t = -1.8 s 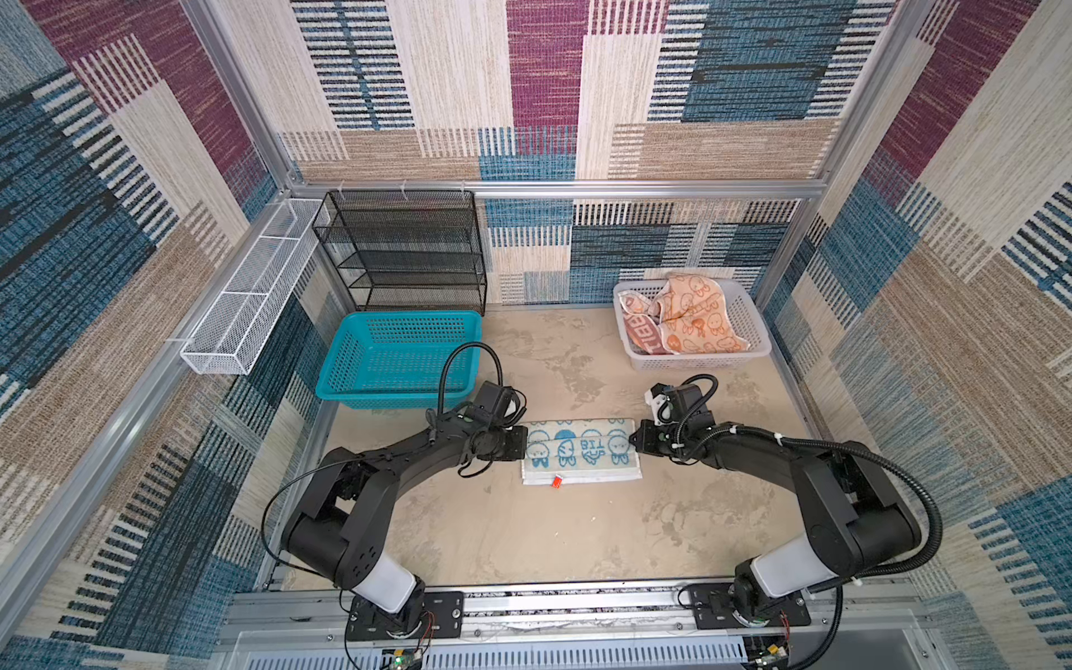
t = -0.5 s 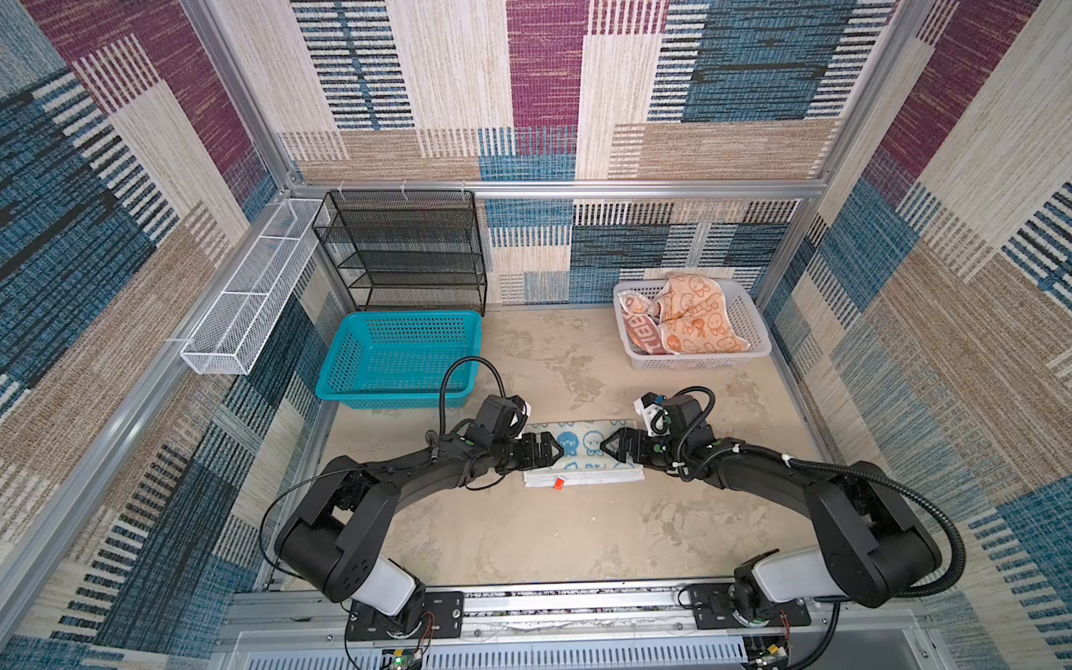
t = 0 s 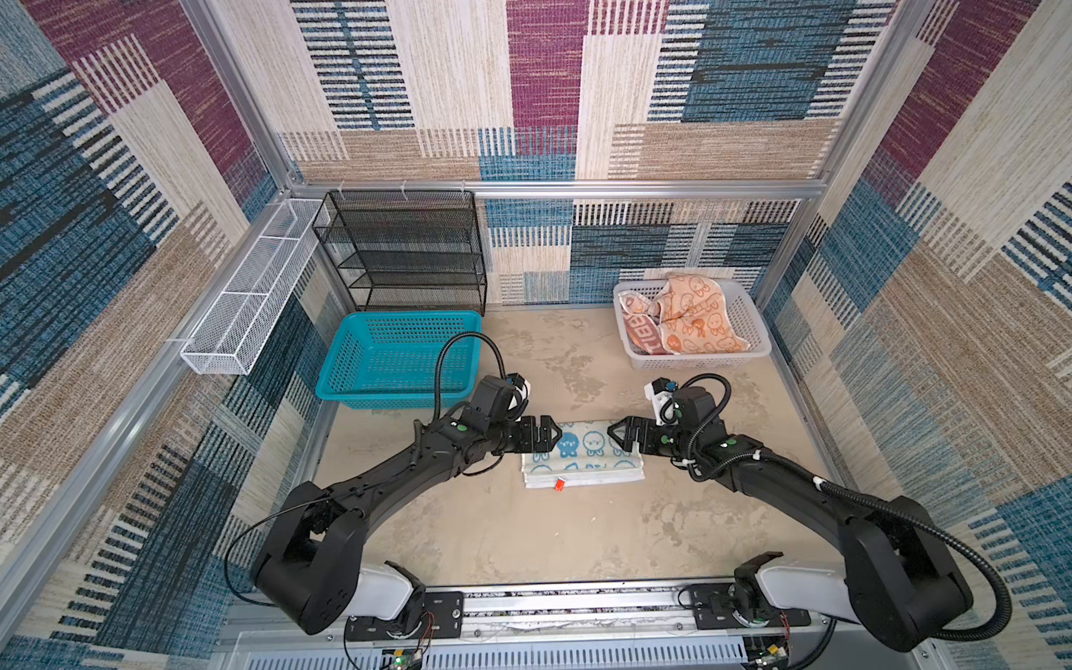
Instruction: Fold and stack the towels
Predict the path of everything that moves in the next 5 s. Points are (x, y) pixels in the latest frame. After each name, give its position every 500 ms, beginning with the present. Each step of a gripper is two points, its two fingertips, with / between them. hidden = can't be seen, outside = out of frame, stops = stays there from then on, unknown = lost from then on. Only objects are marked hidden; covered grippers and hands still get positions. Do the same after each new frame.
robot's left gripper: (525, 436)/(561, 435) (512, 473)/(549, 471) (512, 470)/(550, 468) (515, 473)/(547, 471) (521, 475)/(540, 474) (521, 470)/(533, 470) (525, 466)/(525, 466) (526, 455)/(527, 455) (528, 486)/(529, 486) (525, 455)/(526, 455) (519, 468)/(520, 468)
robot's right gripper: (609, 431)/(639, 436) (627, 462)/(645, 465) (630, 456)/(639, 458) (633, 455)/(641, 457) (634, 456)/(638, 457) (634, 457)/(635, 457) (634, 457)/(635, 457) (634, 446)/(635, 446) (636, 466)/(637, 466) (629, 444)/(630, 444) (632, 452)/(633, 452)

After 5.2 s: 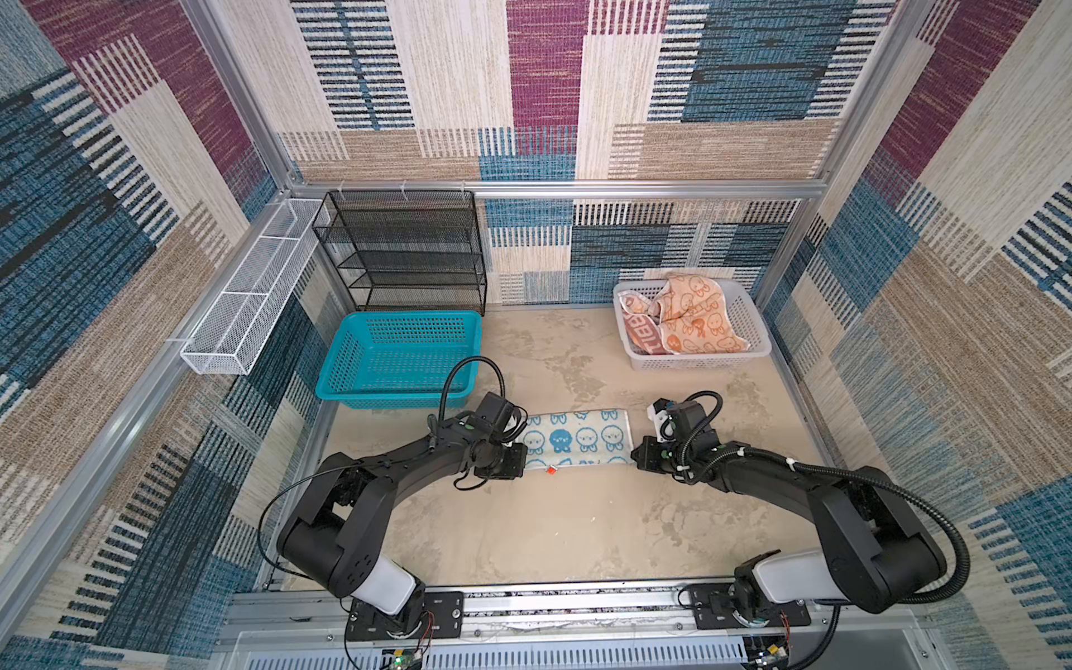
robot's left gripper: (520, 471)/(521, 471) (505, 466)/(543, 467) (525, 429)/(560, 422) (527, 456)/(560, 449) (518, 415)/(556, 412) (534, 431)/(568, 424) (522, 410)/(562, 413) (514, 423)/(555, 428) (520, 461)/(559, 462) (522, 461)/(550, 463) (525, 463)/(534, 464)
robot's right gripper: (632, 455)/(632, 455) (623, 441)/(638, 444) (592, 422)/(620, 427) (594, 444)/(621, 449) (595, 405)/(624, 411) (595, 415)/(622, 424) (595, 405)/(622, 412) (613, 417)/(643, 422) (616, 441)/(647, 446) (608, 442)/(637, 447) (602, 443)/(630, 447)

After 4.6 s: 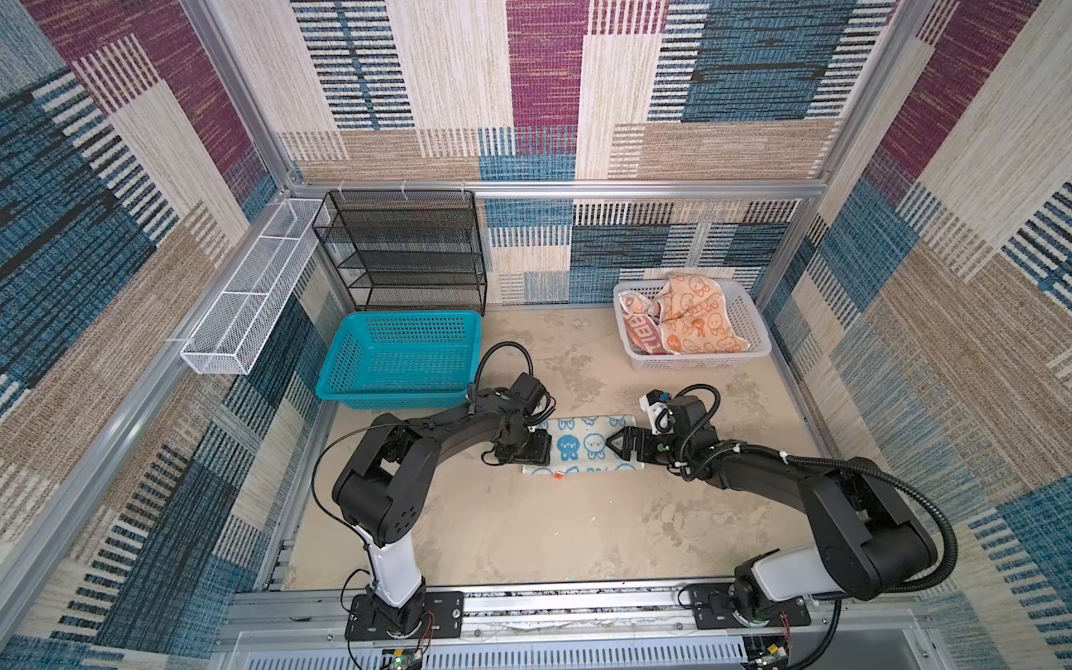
white towel with blue print: (581, 444) (579, 443) (572, 428) (531, 378) (487, 359) (460, 354) (449, 351) (436, 350) (415, 360) (404, 364) (399, 365)
robot's left gripper: (522, 461)/(548, 463) (529, 463)/(533, 463) (526, 435)/(528, 435) (497, 366)/(499, 366) (451, 343)/(454, 344) (412, 335)/(414, 336) (395, 333)/(398, 334) (380, 340)/(383, 341) (376, 354)/(378, 354) (375, 363)/(377, 364) (363, 358)/(365, 359)
robot's right gripper: (607, 443)/(636, 447) (601, 443)/(629, 447) (599, 439)/(627, 443) (582, 397)/(611, 400) (551, 377)/(579, 377) (527, 369)/(553, 366) (522, 368)/(549, 364) (521, 371)/(548, 367) stops

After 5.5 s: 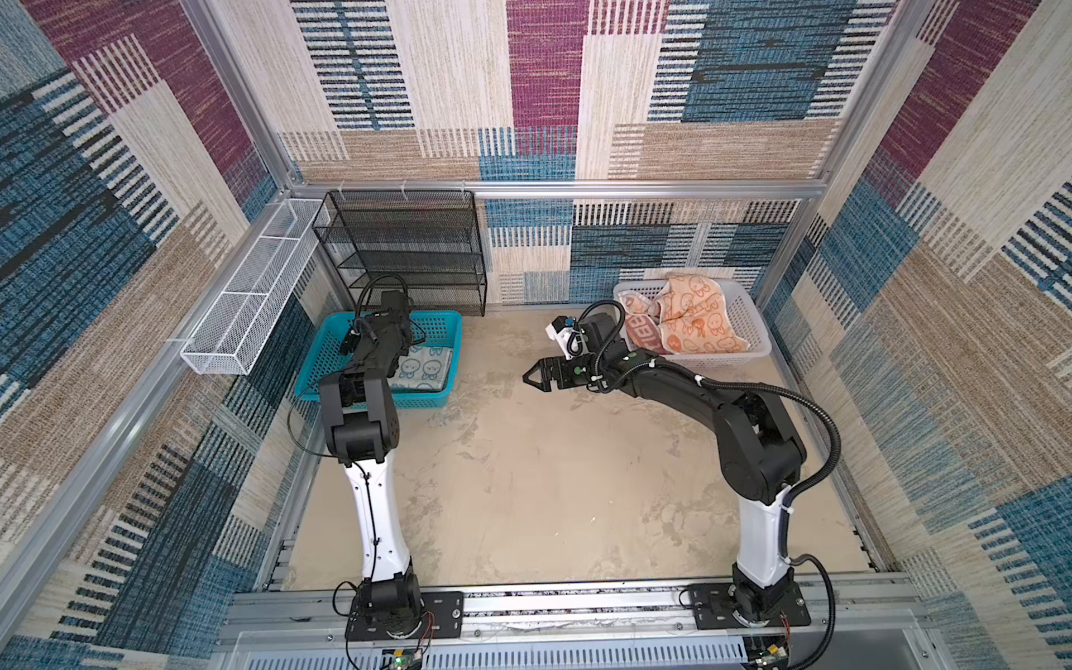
orange rabbit-print towel: (699, 317) (699, 317) (699, 317) (695, 318) (692, 320) (611, 323) (597, 402) (600, 424) stops
robot's left gripper: (341, 353)/(373, 369) (363, 329)/(402, 345) (514, 305)/(547, 330) (586, 312)/(617, 342) (580, 313)/(617, 338) (512, 337)/(560, 353) (483, 386)/(531, 396) (511, 421)/(554, 429) (543, 428)/(585, 435) (542, 433)/(583, 441) (540, 437)/(581, 445)
robot's right gripper: (524, 378)/(550, 374) (555, 346)/(586, 343) (652, 319)/(690, 328) (662, 328)/(679, 332) (671, 302)/(673, 302) (600, 258)/(602, 258) (612, 364)/(614, 364) (638, 390)/(674, 397) (639, 425)/(668, 433) (644, 428)/(666, 435) (647, 430)/(653, 431)

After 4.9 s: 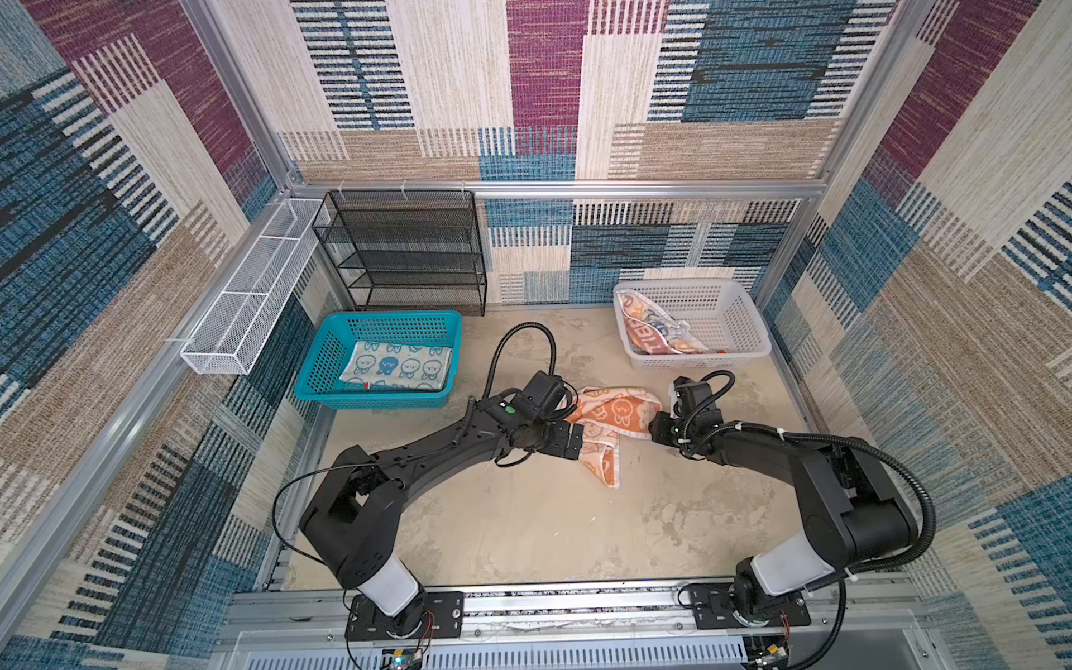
orange rabbit-print towel: (605, 427) (605, 427) (605, 424) (606, 424) (608, 424) (606, 421) (587, 395) (574, 345) (598, 372) (580, 364) (563, 357)
robot's left gripper: (540, 437)/(581, 445) (541, 441)/(581, 450) (560, 431)/(598, 441) (564, 432)/(587, 439) (574, 431)/(580, 433) (574, 410)/(576, 410) (557, 374)/(559, 375) (510, 282)/(513, 283) (505, 307)/(507, 309) (504, 292)/(506, 293) (502, 275)/(504, 275)
robot's right gripper: (649, 428)/(660, 431) (648, 428)/(649, 428) (651, 410)/(652, 410) (652, 410)/(653, 410) (652, 414)/(653, 415) (652, 395)/(652, 395) (649, 354)/(650, 355) (663, 286)/(664, 286) (687, 293)/(688, 293) (665, 291)/(666, 291) (621, 299)/(622, 299)

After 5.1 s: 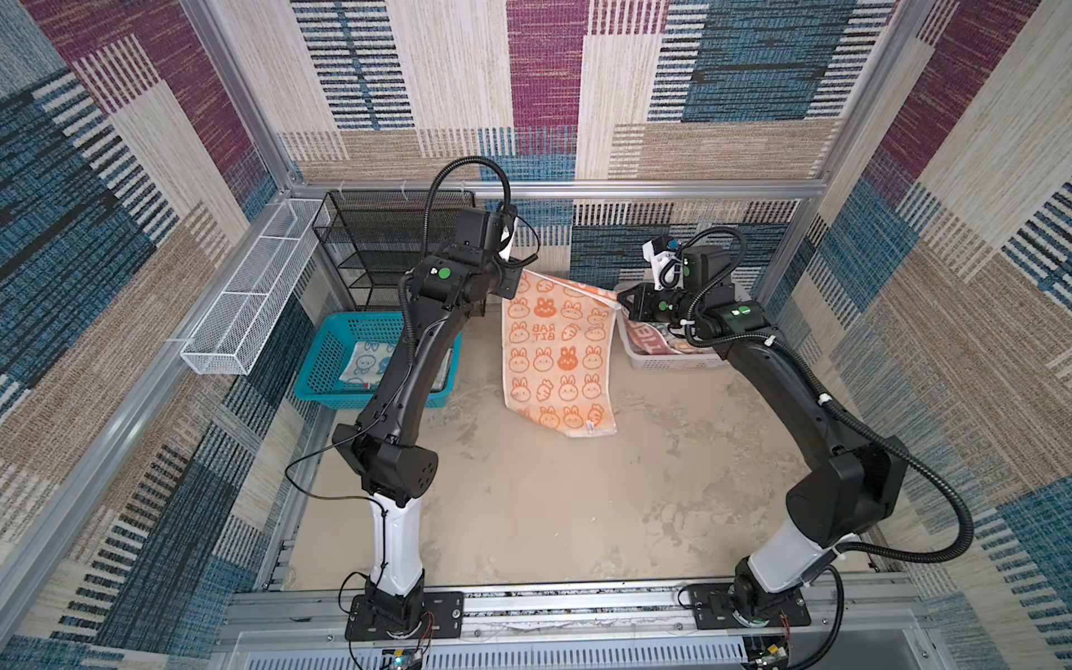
orange rabbit-print towel: (559, 355) (582, 336) (580, 390) (564, 399) (559, 410) (559, 422) (559, 423) (554, 404) (554, 410) stops
robot's left gripper: (501, 267)/(502, 268) (512, 277)/(514, 278) (495, 285)/(498, 286) (508, 305)/(510, 305) (510, 344)/(511, 345) (506, 402)/(507, 402) (504, 426)/(505, 426) (501, 384)/(502, 385) (499, 424)/(500, 424) (500, 436)/(501, 437) (501, 434)/(503, 434)
robot's right gripper: (621, 296)/(622, 296) (662, 290)/(663, 289) (665, 299)/(666, 299) (612, 320)/(613, 320) (602, 353)/(602, 353) (608, 407)/(609, 407) (602, 431)/(603, 431) (599, 392)/(600, 393) (603, 434)/(604, 434) (601, 444)/(602, 444) (602, 444)/(603, 445)

